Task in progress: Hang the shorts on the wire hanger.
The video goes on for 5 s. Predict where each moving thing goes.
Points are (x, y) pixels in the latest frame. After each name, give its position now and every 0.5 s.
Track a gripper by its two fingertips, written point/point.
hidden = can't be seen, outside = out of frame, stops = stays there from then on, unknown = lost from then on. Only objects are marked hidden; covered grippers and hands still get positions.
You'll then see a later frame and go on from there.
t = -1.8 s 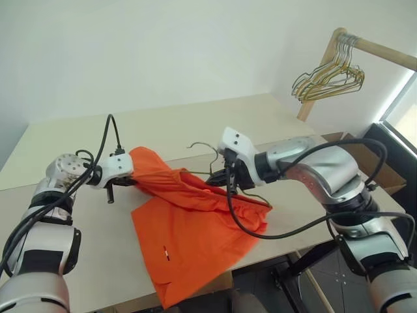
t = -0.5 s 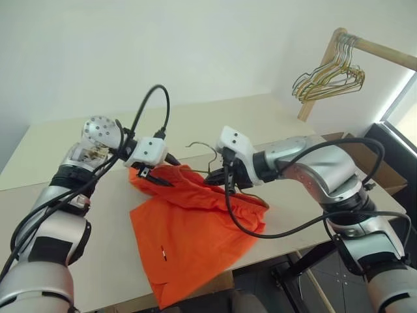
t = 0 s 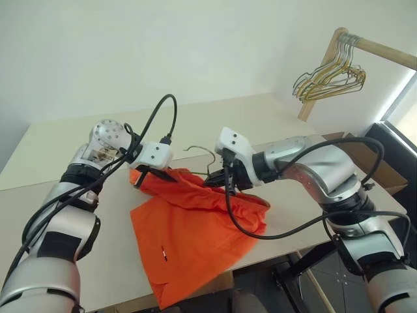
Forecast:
orange shorts: (192, 228) (192, 227) (194, 227) (195, 226) (197, 225) (204, 224) (209, 225) (210, 224) (209, 224) (207, 225) (204, 226)
right gripper: (203, 183)/(207, 178) (215, 184)/(220, 168) (254, 195)/(268, 171) (252, 227)/(267, 211) (247, 221)/(261, 216) (260, 216)/(264, 213) (261, 212)/(271, 202) (266, 203)/(278, 184) (247, 180)/(260, 159) (208, 184)/(215, 170) (206, 183)/(208, 178)

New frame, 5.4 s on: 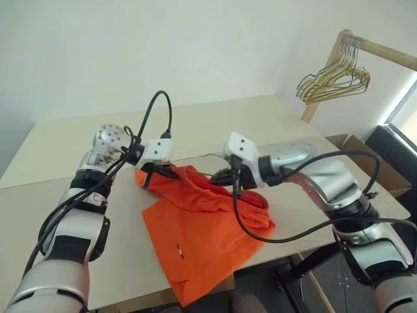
wire hanger: (215, 182) (222, 186) (222, 186) (222, 184) (220, 185) (220, 186) stops
left gripper: (181, 179)/(180, 176) (178, 186)/(186, 161) (169, 184)/(177, 169) (172, 177)/(171, 174) (164, 172)/(163, 169) (166, 181)/(172, 164) (175, 175)/(179, 162) (175, 170)/(176, 166) (173, 172)/(178, 162) (155, 186)/(158, 172) (158, 177)/(158, 172)
right gripper: (210, 181)/(212, 177) (218, 186)/(220, 182) (217, 185)/(220, 181) (219, 183)/(222, 179) (218, 185)/(220, 181) (216, 187)/(219, 183) (216, 187)/(218, 183) (216, 187)/(218, 183) (218, 188)/(220, 185) stops

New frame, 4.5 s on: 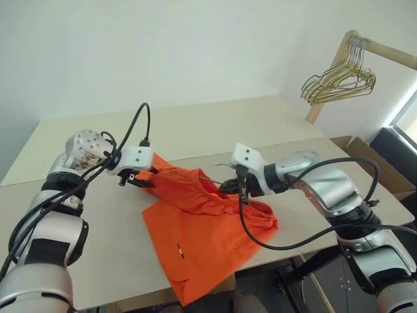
orange shorts: (203, 225) (203, 225) (202, 222) (201, 219) (215, 215) (228, 210) (232, 208) (230, 210) stops
wire hanger: (222, 188) (222, 188) (222, 190) (222, 191) (232, 181) (243, 171) (245, 167) (242, 169) (239, 170) (238, 170) (235, 169)
left gripper: (155, 186)/(158, 172) (158, 177)/(158, 172) (157, 157)/(158, 153) (157, 138)/(160, 134) (158, 150)/(160, 147) (158, 163)/(160, 160) (170, 166)/(172, 158) (182, 175)/(187, 159) (195, 185)/(202, 160) (205, 176)/(204, 173) (201, 171)/(200, 170)
right gripper: (218, 189)/(221, 185) (220, 190)/(223, 186) (222, 192)/(225, 189) (225, 194)/(228, 191) (233, 182)/(236, 178) (241, 170)/(244, 166) (241, 166)/(244, 162) (238, 168)/(240, 163) (234, 170)/(237, 165) (233, 171)/(236, 166) (242, 165)/(246, 143)

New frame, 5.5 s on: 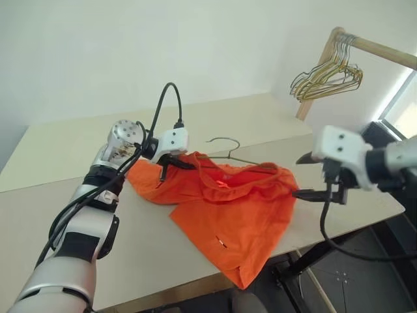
orange shorts: (224, 207) (224, 205) (225, 203) (227, 204) (225, 211) (240, 214) (274, 212) (320, 207) (365, 202) (377, 206) (376, 208)
wire hanger: (229, 163) (228, 162) (228, 161) (226, 159) (236, 155) (278, 156) (313, 158) hidden hidden hidden hidden
left gripper: (196, 168)/(195, 166) (196, 167)/(195, 165) (195, 165)/(194, 163) (195, 166)/(194, 164) (195, 163)/(200, 138) (208, 136)/(206, 106) (226, 121)/(215, 93) (229, 121)/(215, 94) (231, 122)/(214, 96) (231, 120)/(212, 95) (218, 125)/(197, 104)
right gripper: (291, 194)/(295, 163) (279, 184)/(285, 164) (272, 174)/(274, 167) (276, 173)/(278, 170) (268, 192)/(272, 191) (286, 209)/(290, 207) (306, 215)/(310, 213) outside outside outside outside

